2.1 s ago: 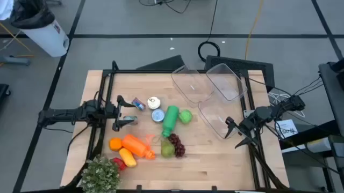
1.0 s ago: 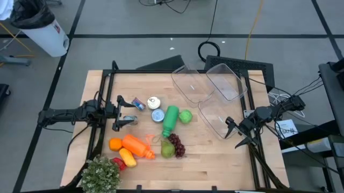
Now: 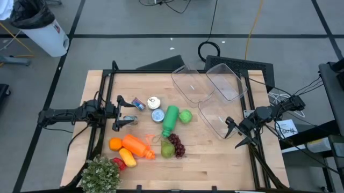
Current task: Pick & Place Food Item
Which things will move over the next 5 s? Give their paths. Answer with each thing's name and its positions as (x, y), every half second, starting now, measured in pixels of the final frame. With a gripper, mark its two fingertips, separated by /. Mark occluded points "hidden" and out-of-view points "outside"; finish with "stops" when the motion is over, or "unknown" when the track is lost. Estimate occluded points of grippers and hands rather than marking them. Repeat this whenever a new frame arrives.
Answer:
pale green labeled can: (130, 120) (130, 120) (130, 120) (130, 120) (130, 120) (130, 120) (130, 120) (130, 120) (130, 120) (131, 120) (137, 122)
robot's left gripper: (136, 107)/(134, 121) (136, 107)/(134, 121) (136, 107)/(134, 121) (136, 107)/(134, 121) (136, 107)/(134, 121) (133, 104)/(129, 117) (134, 103)/(132, 114) (132, 108)/(134, 120) (131, 114)/(133, 125) (131, 118)/(133, 125) (138, 118)/(139, 123)

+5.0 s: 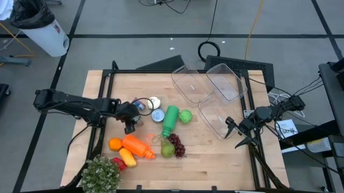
pale green labeled can: (136, 122) (159, 119) (171, 113) (182, 106) (195, 111) (203, 117) (203, 114) (205, 112) (212, 113) (224, 127) (226, 131)
robot's left gripper: (137, 119)/(138, 123) (160, 115)/(159, 121) (172, 110)/(170, 116) (182, 100)/(182, 105) (194, 111)/(192, 116) (204, 112)/(203, 117) (204, 108)/(202, 114) (204, 109)/(202, 116) (190, 97)/(190, 106) (189, 95)/(190, 104) (189, 95)/(189, 103)
robot's right gripper: (234, 147)/(225, 140) (234, 147)/(225, 140) (236, 145)/(227, 135) (240, 141)/(230, 132) (224, 117)/(223, 107) (212, 119)/(213, 109) (207, 122)/(208, 110) (205, 116)/(206, 111) (216, 121)/(217, 116) (227, 134)/(228, 131) (226, 137)/(226, 132)

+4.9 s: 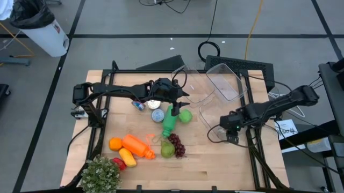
robot's left gripper: (189, 95)/(190, 103) (188, 96)/(189, 103) (188, 96)/(189, 103) (185, 95)/(185, 103) (162, 90)/(165, 95) (155, 88)/(157, 92) (144, 86)/(149, 96) (141, 94)/(140, 106) (140, 97)/(136, 107) (140, 100)/(137, 108) (141, 95)/(140, 101)
robot's right gripper: (226, 136)/(227, 132) (223, 140)/(223, 130) (224, 129)/(224, 118) (219, 120)/(221, 109) (208, 111)/(212, 99) stops

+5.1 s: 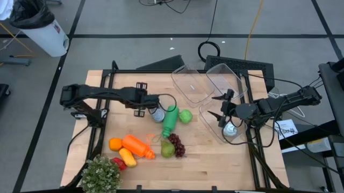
dark blue labeled can: hidden (181, 108) (190, 107) (192, 110) (197, 109) (208, 116) (213, 116) (212, 115) stops
robot's left gripper: (145, 93)/(145, 99) (180, 102)/(180, 109) (189, 102)/(189, 109) (190, 106)/(190, 113) (187, 96)/(189, 108) (176, 96)/(179, 107) (177, 97)/(179, 107) (177, 97)/(179, 108) (177, 97)/(179, 108) (176, 98)/(179, 108) (167, 90)/(173, 97)
robot's right gripper: (208, 110)/(211, 99) (207, 110)/(211, 99) (198, 119)/(200, 106) (192, 115)/(194, 103) (194, 111)/(196, 104) (211, 120)/(212, 113) (215, 120)/(215, 114) (214, 116)/(213, 111) (211, 118)/(210, 107) (207, 123)/(208, 110) (209, 119)/(212, 103)

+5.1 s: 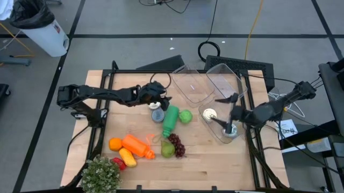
light blue can with gold lid: (154, 103) (154, 103) (154, 103) (153, 103) (149, 102) (148, 101) (153, 101) (163, 103) (163, 103) (164, 103) (159, 101)
robot's left gripper: (166, 92)/(171, 98) (147, 95)/(154, 98) (144, 98)/(151, 102) (141, 97)/(148, 100) (131, 97)/(139, 99) (124, 100)/(132, 102) (146, 100)/(153, 103) (151, 100)/(157, 103) (148, 98)/(155, 100) (150, 99)/(157, 102) (142, 101)/(150, 103)

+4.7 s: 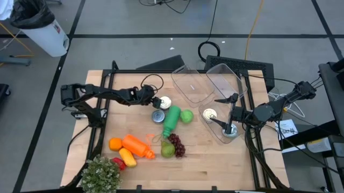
light blue can with gold lid: (165, 103) (155, 99) (150, 97) (150, 97) (151, 98) (153, 99) (154, 99) (155, 99) (156, 98) (159, 91) (177, 99)
robot's left gripper: (150, 99)/(157, 102) (141, 101)/(149, 104) (142, 99)/(149, 102) (147, 94)/(153, 99) (152, 92)/(153, 101) (154, 91)/(154, 101) (153, 90)/(153, 99) (153, 89)/(153, 98) (154, 93)/(154, 101) (156, 89)/(157, 95) (179, 96)/(179, 102)

